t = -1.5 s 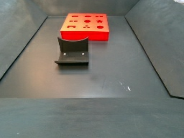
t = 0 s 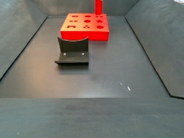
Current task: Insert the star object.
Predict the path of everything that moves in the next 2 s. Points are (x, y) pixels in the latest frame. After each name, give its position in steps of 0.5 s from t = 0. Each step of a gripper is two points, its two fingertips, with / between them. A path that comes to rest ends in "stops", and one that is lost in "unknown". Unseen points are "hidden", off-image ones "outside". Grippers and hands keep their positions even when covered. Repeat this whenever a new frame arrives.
red star peg: (99, 5) (99, 8) (99, 11) (100, 12) (99, 14)
robot gripper: outside outside (94, 6)/(102, 8) (95, 8)/(103, 9) (94, 11)/(102, 12)

